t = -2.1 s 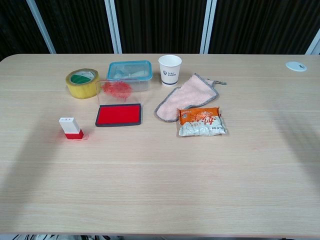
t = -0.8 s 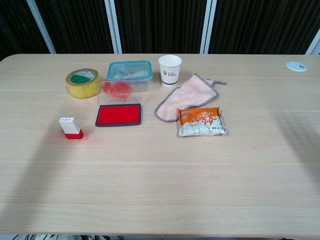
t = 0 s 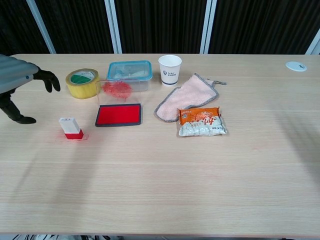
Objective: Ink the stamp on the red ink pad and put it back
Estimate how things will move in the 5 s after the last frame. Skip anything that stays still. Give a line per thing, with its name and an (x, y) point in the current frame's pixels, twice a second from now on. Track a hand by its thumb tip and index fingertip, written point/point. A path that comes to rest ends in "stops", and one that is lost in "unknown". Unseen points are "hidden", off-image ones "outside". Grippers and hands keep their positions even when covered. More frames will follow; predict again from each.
white and red stamp: (71, 128) (71, 128) (71, 128) (71, 128) (71, 128) (70, 128) (78, 119) (93, 105) (106, 101) (110, 106) (110, 108)
grey robot hand: (35, 121)/(58, 91) (56, 129)/(74, 106) (65, 131)/(78, 116) (66, 132)/(77, 121) (68, 133)/(77, 123) (69, 130)/(76, 123) (79, 120)/(84, 114) (94, 107)/(99, 101) (107, 102)/(111, 96) (110, 107)/(114, 102) (111, 110)/(115, 104)

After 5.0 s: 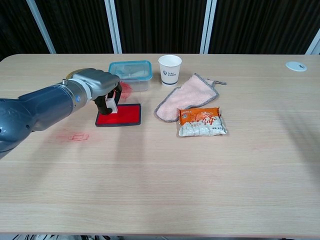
white and red stamp: (110, 108) (111, 107) (110, 107) (110, 109) (110, 109) (110, 104) (80, 110) (69, 120) (74, 127) (73, 128) (72, 129)
grey robot hand: (111, 110)/(115, 104) (113, 110)/(117, 104) (112, 109)/(116, 104) (111, 111)/(115, 106) (112, 112)/(115, 106) (113, 106)/(117, 100) (82, 112)/(87, 106) (71, 122)/(76, 116) (77, 128)/(82, 122) (75, 131)/(80, 124) (73, 131)/(80, 123)

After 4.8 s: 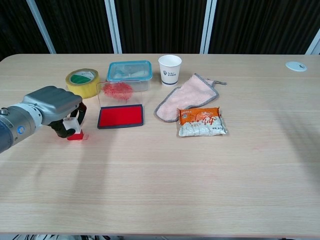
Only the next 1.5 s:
grey robot hand: (74, 131)/(79, 124) (72, 130)/(80, 121) (66, 141)/(83, 112) (58, 136)/(82, 91)

